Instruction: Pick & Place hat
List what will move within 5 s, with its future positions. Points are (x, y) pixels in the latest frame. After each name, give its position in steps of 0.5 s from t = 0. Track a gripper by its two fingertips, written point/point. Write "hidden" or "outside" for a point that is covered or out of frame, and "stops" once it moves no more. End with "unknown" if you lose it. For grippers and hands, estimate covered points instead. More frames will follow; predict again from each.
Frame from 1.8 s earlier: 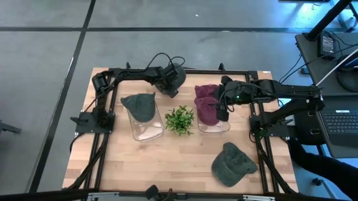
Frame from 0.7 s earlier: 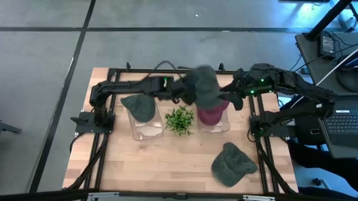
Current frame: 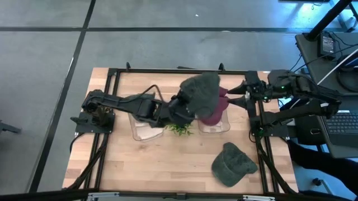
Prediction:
dark green cap: (200, 94) (199, 105) (199, 115) (201, 118) (204, 117) (205, 113) (206, 108) (200, 113) (196, 121) (197, 118) (197, 119)
robot's left gripper: (192, 90)/(192, 90) (187, 101)/(187, 101) (186, 113)/(186, 113) (188, 114)/(188, 114) (190, 116)/(189, 116) (191, 119)/(191, 123) (182, 123)/(182, 131) (186, 104)/(188, 112) (189, 101)/(190, 107) (190, 104)/(190, 110) (190, 107)/(191, 112)
robot's right gripper: (226, 101)/(227, 93) (221, 113)/(220, 105) (223, 118)/(219, 110) (221, 123)/(216, 116) (219, 120)/(218, 120) (219, 120)/(219, 120) (219, 112)/(219, 112) (214, 121)/(214, 120) (211, 128)/(211, 128) (210, 126)/(210, 126) (210, 125)/(210, 125)

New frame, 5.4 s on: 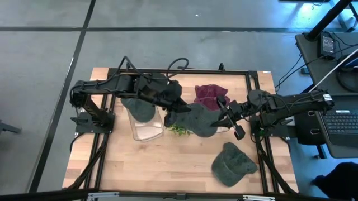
dark green cap: (197, 119) (185, 111) (162, 111) (147, 111) (146, 112) (146, 113) (145, 113) (143, 112) stops
robot's left gripper: (190, 109)/(190, 110) (179, 101)/(179, 101) (154, 99)/(154, 100) (143, 103)/(144, 104) (145, 111)/(145, 111) (150, 112)/(150, 113) (148, 110)/(148, 111) (146, 107)/(146, 108) (144, 103)/(144, 104) (144, 102)/(145, 106) (138, 94)/(141, 101)
robot's right gripper: (210, 126)/(210, 124) (214, 118)/(212, 110) (218, 112)/(218, 103) (218, 112)/(218, 103) (218, 112)/(218, 103) (218, 110)/(218, 102) stops

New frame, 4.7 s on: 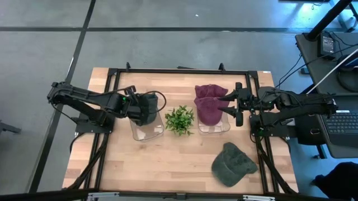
robot's left gripper: (143, 100)/(145, 105) (136, 92)/(139, 99) (133, 90)/(137, 96) (137, 94)/(140, 100) (135, 86)/(139, 92) (166, 87)/(169, 93) (175, 98)/(176, 104) (183, 99)/(185, 105) (184, 96)/(185, 103) stops
robot's right gripper: (218, 108)/(218, 100) (218, 108)/(218, 100) (218, 108)/(218, 100) (218, 108)/(218, 100) (218, 108)/(218, 100) (212, 111)/(213, 105) (220, 132)/(221, 127) (237, 150)/(241, 148) (245, 165)/(250, 162) (244, 162)/(252, 156) (243, 163)/(251, 157)

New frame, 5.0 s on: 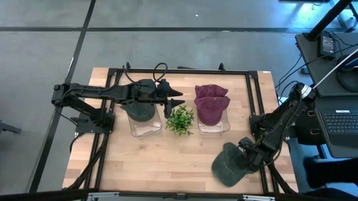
dark green cap: (233, 165) (232, 164) (234, 161) (235, 158) (226, 152) (211, 139) (198, 133) (195, 130) (192, 127) (191, 128) (175, 114)
robot's left gripper: (183, 95)/(185, 101) (183, 95)/(185, 101) (183, 95)/(185, 101) (184, 96)/(185, 102) (185, 95)/(186, 101) (194, 105)/(194, 111) (205, 112)/(204, 119) (204, 112)/(204, 119) (204, 115)/(203, 118) (202, 116)/(202, 116) (176, 96)/(177, 96)
robot's right gripper: (243, 163)/(251, 157) (242, 160)/(251, 156) (245, 156)/(250, 153) (246, 153)/(246, 153) (239, 144)/(239, 144) (223, 135)/(223, 135) (210, 127)/(210, 127) (203, 118)/(203, 118) (202, 117)/(202, 117) (203, 123)/(203, 120) (219, 116)/(220, 109)

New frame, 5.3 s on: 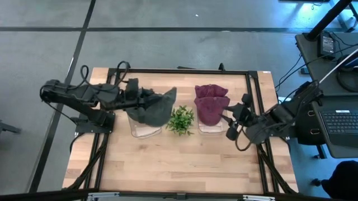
dark green cap: (157, 109) (147, 110) (143, 110) stops
robot's left gripper: (163, 96)/(163, 97) (149, 99)/(149, 99) (147, 104)/(147, 104) (145, 105)/(145, 106) (141, 100)/(143, 102) (142, 102)/(144, 104) (139, 97)/(143, 100) (136, 91)/(139, 95) (138, 93)/(140, 98) (137, 97)/(138, 102) (139, 99)/(140, 103)
robot's right gripper: (219, 114)/(222, 108) (219, 112)/(222, 107) (219, 112)/(222, 107) (218, 114)/(221, 109) (218, 113)/(221, 107) (218, 114)/(221, 108) (219, 117)/(221, 112) (226, 112)/(227, 107) (229, 120)/(227, 115) (229, 118)/(228, 113) (227, 120)/(226, 115)

